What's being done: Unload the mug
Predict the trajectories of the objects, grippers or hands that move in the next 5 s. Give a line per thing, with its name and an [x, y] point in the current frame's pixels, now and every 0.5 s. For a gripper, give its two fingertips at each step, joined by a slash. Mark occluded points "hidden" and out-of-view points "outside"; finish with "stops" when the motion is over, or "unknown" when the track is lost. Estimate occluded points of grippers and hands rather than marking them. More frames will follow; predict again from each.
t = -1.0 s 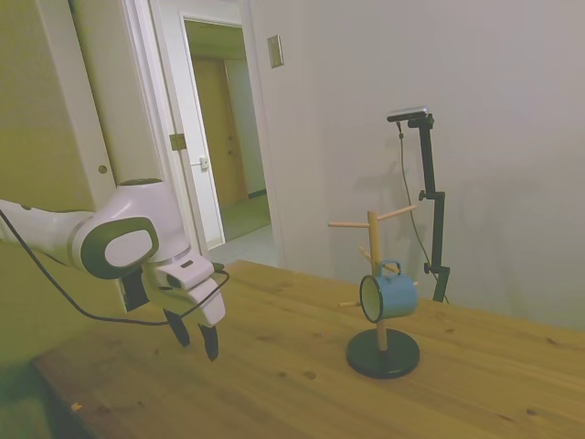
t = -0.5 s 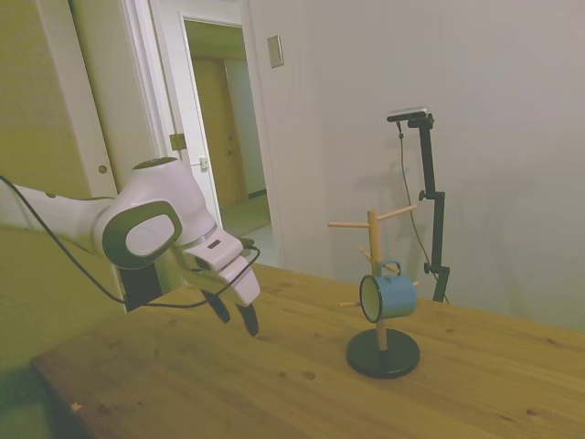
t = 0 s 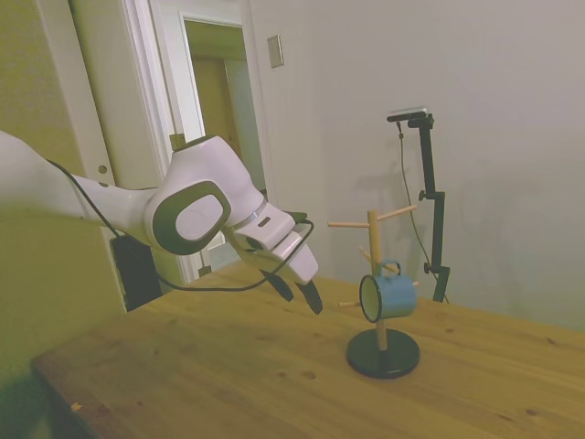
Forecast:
blue enamel mug: [388, 295] [388, 295] [388, 295] [388, 295] [388, 295] [387, 295] [385, 294] [382, 291] [378, 289] [381, 288] [363, 303]
gripper: [318, 310]/[291, 298] [360, 312]/[335, 298] [378, 308]/[353, 294] [401, 314]/[376, 299] [418, 323]/[392, 307] [419, 318]/[395, 304] [410, 307]/[395, 299] [404, 307]/[402, 305] [399, 304]/[399, 304] [400, 300]/[400, 300] [410, 319]/[410, 319]

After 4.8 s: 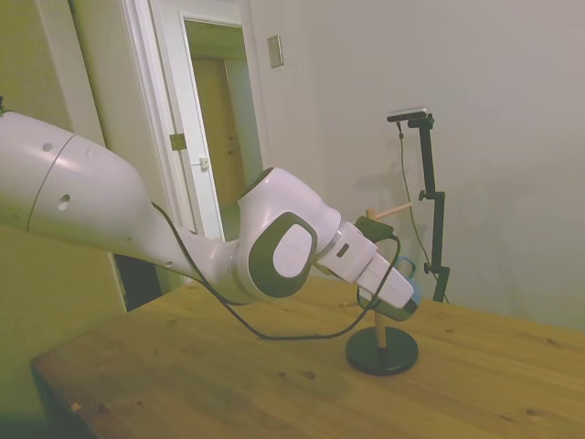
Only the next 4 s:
blue enamel mug: [389, 292] [324, 319] [275, 316] [268, 321] [260, 325] [252, 334] [250, 340] stops
gripper: [413, 309]/[413, 309] [352, 337]/[352, 337] [295, 332]/[295, 332] [289, 326]/[289, 326] [274, 335]/[274, 335] [266, 349]/[266, 349] [263, 356]/[263, 356] [263, 356]/[263, 356] [268, 349]/[259, 343]

